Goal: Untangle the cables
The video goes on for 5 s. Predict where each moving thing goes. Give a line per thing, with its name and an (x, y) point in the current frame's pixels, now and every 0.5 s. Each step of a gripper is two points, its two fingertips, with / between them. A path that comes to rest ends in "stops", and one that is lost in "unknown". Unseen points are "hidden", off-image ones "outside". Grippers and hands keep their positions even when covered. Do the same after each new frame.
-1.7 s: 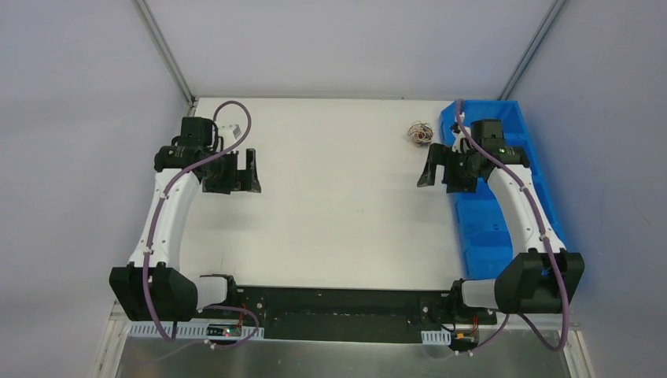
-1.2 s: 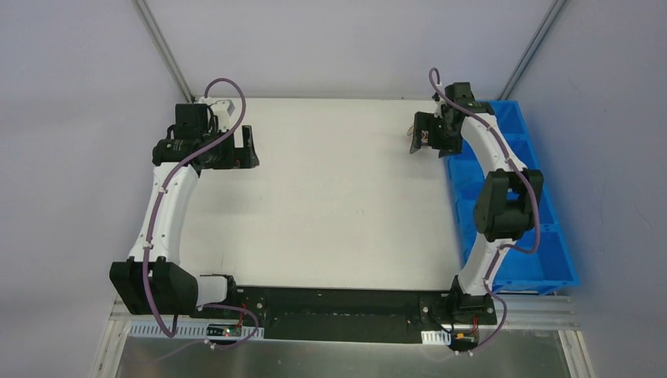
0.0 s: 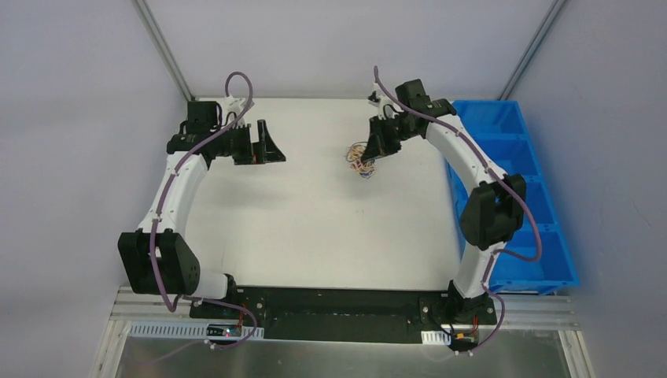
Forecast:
tangled multicoloured cable bundle: (361, 160) (352, 170) (343, 180) (347, 178) (372, 170) (372, 169) (326, 182) (318, 185) (311, 184) stops
thin orange cable: (361, 160) (335, 168) (310, 175) (298, 170) (347, 158) (354, 166) (292, 212) (294, 223) stops
thin red cable: (361, 162) (351, 174) (341, 186) (345, 182) (370, 173) (370, 172) (324, 186) (314, 191) (307, 190) stops
thin white cable: (361, 160) (351, 170) (341, 180) (344, 178) (371, 170) (372, 169) (326, 182) (318, 185) (311, 184) stops
robot's left gripper: (266, 158)/(286, 157) (322, 185)/(324, 185) (285, 169)/(285, 169) (263, 162)/(264, 161) (203, 158)/(203, 158) (240, 166)/(253, 159) (318, 178)/(325, 177) (316, 179)/(316, 179) (312, 177)/(312, 176) (315, 175)/(315, 174) (304, 179)/(304, 179)
robot's right gripper: (365, 160)/(365, 160) (330, 187)/(331, 187) (347, 182)/(347, 182) (352, 178)/(353, 178) (395, 163)/(396, 163) (374, 168)/(375, 168) (328, 183)/(329, 183) (347, 181)/(347, 181) (332, 184)/(344, 187) (341, 181)/(341, 181) (335, 190)/(348, 193)

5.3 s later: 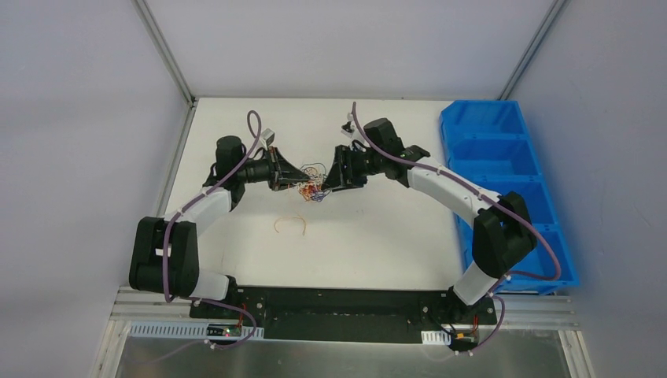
tangled multicoloured cable bundle: (313, 184) (313, 180) (317, 183) (315, 193) (328, 201) (332, 201) (342, 193) (357, 192) (357, 195) (362, 200) (365, 201)
thin orange cable: (291, 222) (292, 221) (294, 222) (290, 228) (302, 236) (305, 238) (302, 230) (306, 217) (313, 218) (317, 218) (319, 218)
thin red cable: (311, 189) (310, 186) (314, 188) (307, 198) (323, 204) (320, 205) (312, 193) (320, 188) (324, 189) (334, 195) (341, 197)
thin white cable: (313, 184) (313, 180) (314, 182) (304, 194) (315, 201) (313, 202) (296, 198) (284, 203) (290, 201) (295, 199) (295, 198)
robot's left gripper: (309, 176)/(309, 176) (309, 173)/(309, 172) (314, 178)/(314, 177) (294, 190)/(297, 186) (295, 198)/(312, 196) (309, 196)/(320, 199) (259, 189)/(262, 190) (237, 202)/(241, 203) (243, 184)/(253, 185) (309, 187)/(324, 189) (330, 198)/(338, 197)
robot's right gripper: (322, 188)/(331, 189) (322, 179)/(331, 179) (326, 173)/(326, 173) (354, 186)/(354, 186) (353, 206)/(353, 206) (364, 204)/(364, 204) (417, 190)/(417, 190) (436, 163)/(436, 163) (426, 170)/(426, 170) (391, 197)/(405, 197) (346, 203)/(359, 204)

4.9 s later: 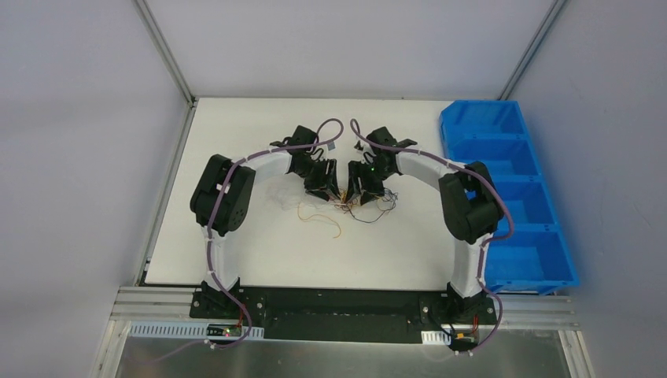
tangled multicoloured cable bundle: (363, 200) (378, 203) (409, 209) (414, 213) (400, 208) (394, 207) stops
thin orange cable: (318, 218) (323, 213) (328, 193) (268, 170) (286, 160) (315, 174) (319, 186) (338, 209) (336, 162) (344, 173) (355, 206)
thin red cable: (342, 198) (334, 186) (291, 177) (232, 146) (272, 140) (310, 143) (317, 133) (284, 73) (303, 117) (322, 135) (330, 135)
thin white cable: (295, 197) (297, 205) (322, 208) (329, 206) (324, 205) stops
robot's left gripper: (329, 197)/(339, 197) (301, 194)/(301, 194) (243, 165)/(244, 165) (187, 116)/(188, 116) (245, 109)/(246, 109) (297, 131)/(297, 131) (300, 103)/(300, 103) (246, 33)/(247, 33) (276, 89)/(276, 89) (319, 127)/(319, 128) (313, 123)/(314, 123)
robot's right gripper: (347, 201)/(360, 202) (372, 200)/(372, 200) (399, 203)/(399, 203) (414, 219)/(414, 219) (369, 186)/(385, 183) (349, 194)/(361, 172) (325, 177)/(325, 177) (343, 205)/(343, 205) (349, 168)/(349, 168) (342, 158)/(342, 158) (353, 184)/(371, 173)

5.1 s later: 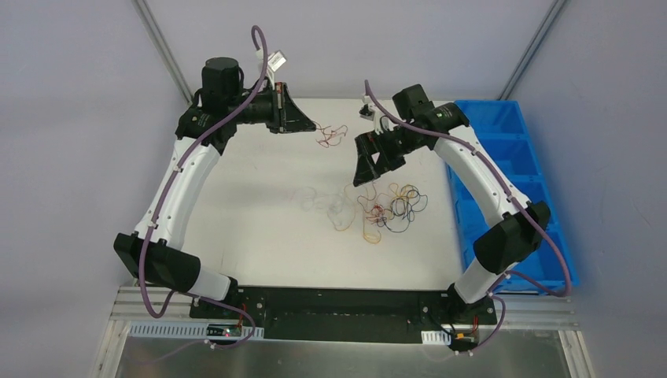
thin red cable: (331, 135) (354, 157) (367, 167) (385, 144) (455, 100) hidden hidden hidden hidden hidden hidden
robot's left gripper: (317, 124)/(317, 124) (334, 143)/(335, 143) (345, 153)/(345, 153) (313, 119)/(325, 118) (282, 109)/(301, 111) (266, 128)/(289, 135) (283, 151)/(301, 155) (296, 166)/(312, 170) (295, 173)/(311, 176) (311, 193)/(325, 197) (323, 206)/(333, 208)
robot's right gripper: (354, 184)/(372, 175) (359, 175)/(374, 158) (345, 173)/(351, 159) (376, 141)/(376, 141) (460, 79)/(460, 79) (477, 89)/(499, 89) (428, 154)/(448, 149) (394, 208)/(408, 198) (384, 205)/(389, 200) (379, 202)/(388, 195) (372, 189)/(383, 181)

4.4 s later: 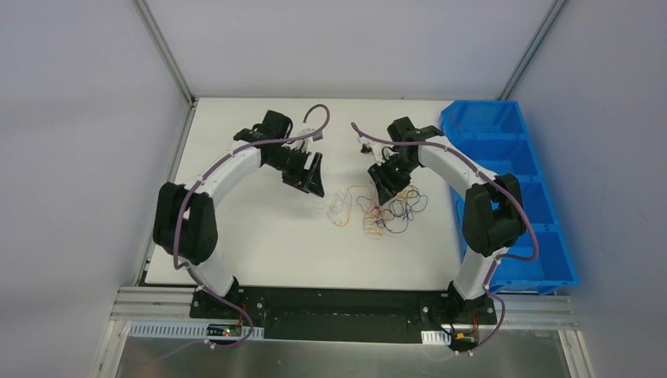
tangled multicoloured cable bundle: (395, 209) (395, 209) (395, 209) (391, 209) (376, 211) (362, 213) (357, 217) (357, 216) (379, 222) (385, 220) (386, 220)
thin orange cable: (356, 210) (357, 211) (358, 212) (362, 216) (362, 218) (350, 220) (345, 224) (338, 222) (370, 223) (382, 227) (382, 228)
thin white cable: (324, 205) (325, 203) (326, 202) (326, 196) (325, 174) (306, 135) (291, 112) (272, 113) (290, 111) (308, 154) (318, 167)
robot's left gripper: (310, 188)/(323, 193) (323, 203)/(331, 204) (332, 215)/(336, 216) (333, 185)/(333, 185) (323, 141)/(323, 142) (275, 57)/(276, 58) outside outside outside (301, 63)/(301, 64) (328, 95)/(329, 95)
robot's right gripper: (381, 203)/(387, 198) (374, 192)/(384, 184) (368, 184)/(380, 177) (347, 196)/(363, 177) (332, 189)/(334, 186) (343, 212)/(345, 210) (341, 215)/(341, 215) (335, 208)/(335, 208) (369, 212)/(373, 209) (367, 181)/(384, 164) (315, 155)/(331, 136)

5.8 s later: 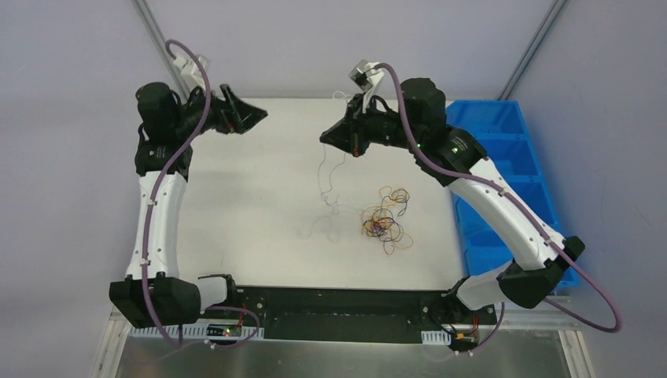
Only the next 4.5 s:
tangled multicoloured cable bundle: (386, 220) (386, 220) (386, 220) (386, 220) (386, 220) (386, 220) (386, 220) (386, 220) (380, 218) (370, 215)
thin orange cable: (382, 228) (382, 228) (382, 228) (382, 228) (382, 228) (382, 228) (382, 228) (382, 228) (375, 226) (363, 222)
thin white cable: (331, 182) (341, 174) (349, 164) (357, 152) (362, 148) (367, 144) (369, 150) (371, 158) (379, 164) (388, 172)
robot's left gripper: (249, 108)/(268, 112) (302, 201)/(314, 213) (332, 204)/(343, 212) (342, 189)/(353, 193) (351, 196)/(362, 200) (360, 197)/(361, 198) (333, 209)/(333, 209) (311, 217)/(311, 218) (253, 228)/(253, 228) (258, 199)/(258, 200)
robot's right gripper: (320, 137)/(320, 137) (338, 129)/(338, 129) (345, 109)/(345, 109) (355, 100)/(355, 100) (360, 94)/(360, 94) (370, 88)/(370, 88) (397, 82)/(397, 82) (405, 84)/(405, 84) (454, 94)/(454, 94) (407, 127)/(408, 126)

